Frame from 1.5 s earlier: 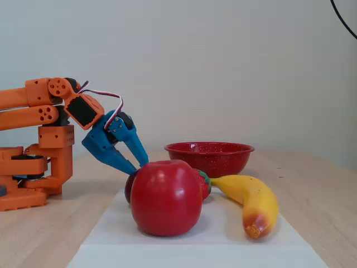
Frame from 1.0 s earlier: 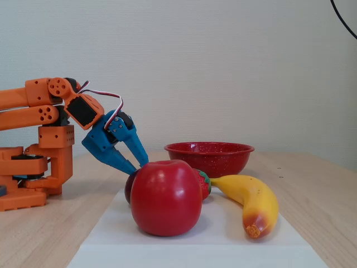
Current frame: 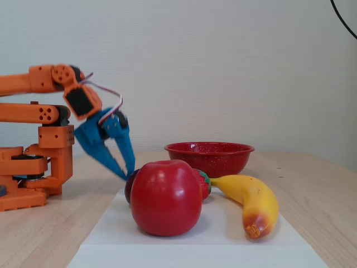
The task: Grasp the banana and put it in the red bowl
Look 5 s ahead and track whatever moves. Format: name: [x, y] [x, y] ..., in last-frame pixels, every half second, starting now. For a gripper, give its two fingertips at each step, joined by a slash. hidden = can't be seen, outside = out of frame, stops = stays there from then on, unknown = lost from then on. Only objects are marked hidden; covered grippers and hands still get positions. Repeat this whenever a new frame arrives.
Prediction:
blue gripper: [126, 180]/[132, 176] [139, 153]/[145, 150] [152, 127]/[157, 124] [177, 117]/[191, 114] [199, 133]/[243, 121] [204, 161]/[289, 131] [215, 188]/[306, 148] [226, 202]/[316, 163] [229, 211]/[319, 172] [231, 216]/[313, 183] [231, 214]/[285, 209]

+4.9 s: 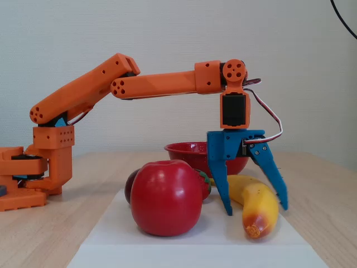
yellow banana: [253, 202] [248, 198] [242, 194] [232, 162] [216, 113] [200, 106] [196, 109] [210, 128] [220, 143] stops
blue gripper: [231, 216]/[286, 209] [230, 210]/[278, 207] [230, 205]/[271, 204] [222, 172]/[260, 171] [209, 123]/[244, 119] [199, 117]/[226, 107] [193, 116]/[212, 105] [190, 122]/[202, 115] [189, 124]/[194, 121] [179, 101]/[183, 98] [159, 96]/[162, 92]

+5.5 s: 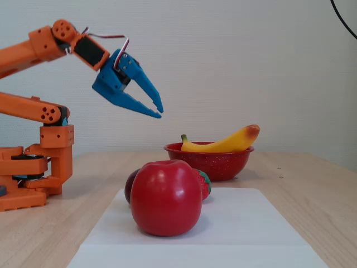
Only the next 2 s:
blue gripper: [161, 117]/[162, 112] [166, 150]/[168, 145] [150, 167]/[155, 161] [140, 175]/[147, 170] [140, 175]/[147, 170]

